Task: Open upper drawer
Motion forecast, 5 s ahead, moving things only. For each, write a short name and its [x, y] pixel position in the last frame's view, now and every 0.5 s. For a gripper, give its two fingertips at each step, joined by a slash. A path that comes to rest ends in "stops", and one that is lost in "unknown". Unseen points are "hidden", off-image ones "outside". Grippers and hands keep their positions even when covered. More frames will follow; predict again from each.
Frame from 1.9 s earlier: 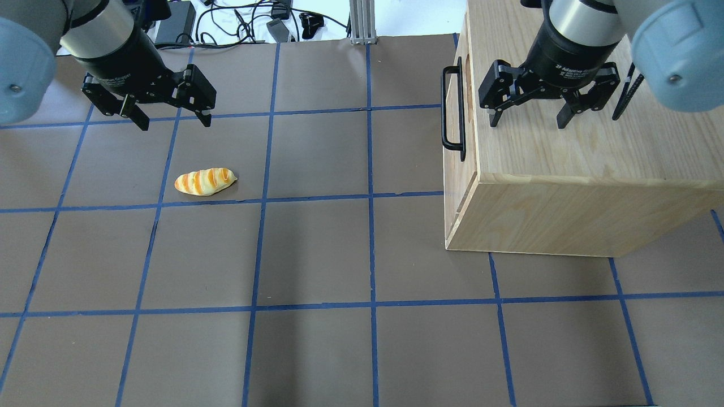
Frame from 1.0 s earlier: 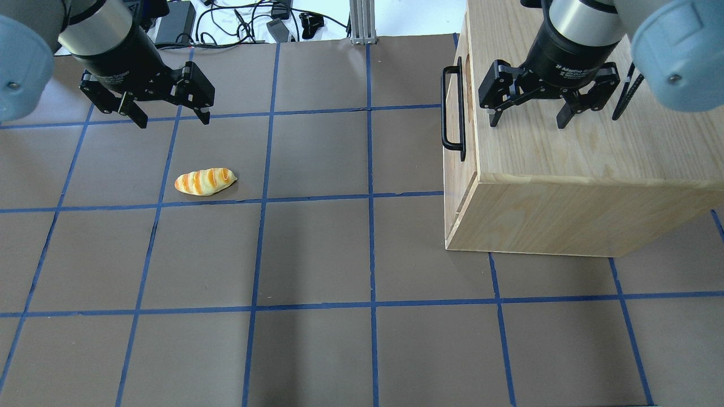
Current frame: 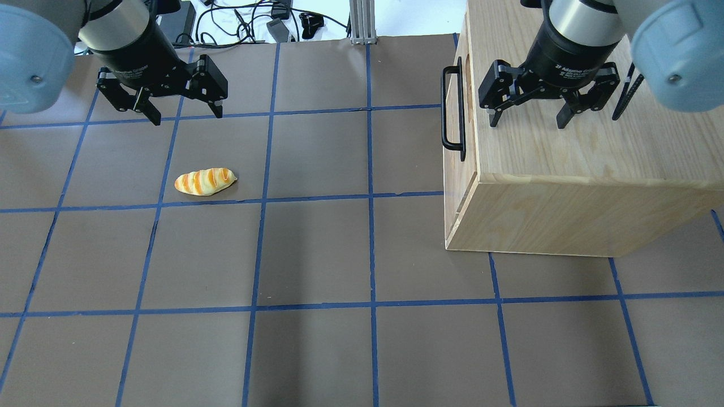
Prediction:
robot's left gripper: [162, 120]/[219, 114] [208, 115]/[263, 103] [257, 113]/[311, 101] [305, 113]/[356, 97] [346, 115]/[396, 96] [374, 119]/[423, 99] [390, 122]/[438, 103] [398, 126]/[445, 106] [399, 130]/[446, 111] [399, 131]/[445, 112] [392, 129]/[439, 112]

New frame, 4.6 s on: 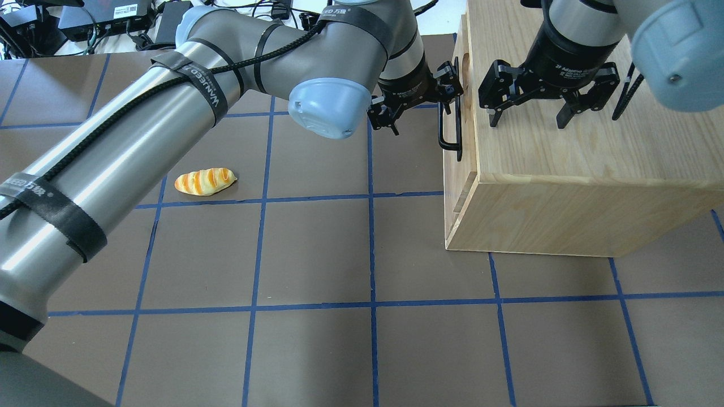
wooden upper drawer with black handle: [460, 111] [458, 111] [455, 111] [453, 112] [451, 112] [449, 112] [445, 112] [438, 112] [435, 112] stops
robot's left gripper: [398, 131]/[444, 112] [390, 129]/[437, 111] [385, 127]/[432, 110] [379, 126]/[426, 111] [376, 125]/[423, 110] [368, 123]/[416, 108] [361, 121]/[408, 106] [348, 116]/[395, 102] [338, 113]/[385, 99] [332, 110]/[379, 97] [324, 108]/[371, 94]

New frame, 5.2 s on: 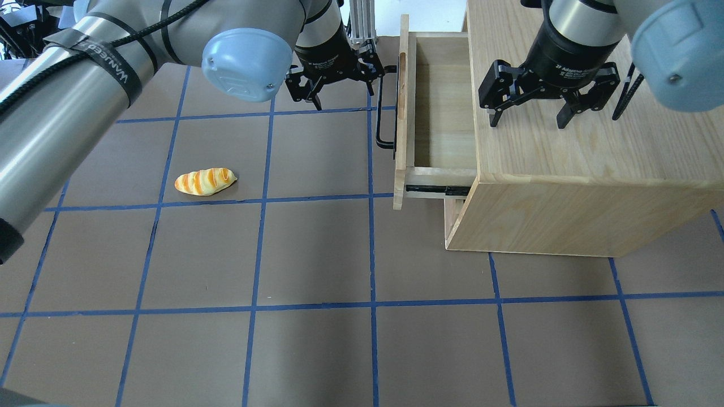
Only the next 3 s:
robot's left gripper: [321, 106]/[369, 92] [322, 107]/[370, 92] [269, 91]/[320, 80] [197, 77]/[251, 73] [150, 84]/[205, 82] [140, 98]/[195, 96] [140, 102]/[196, 101]

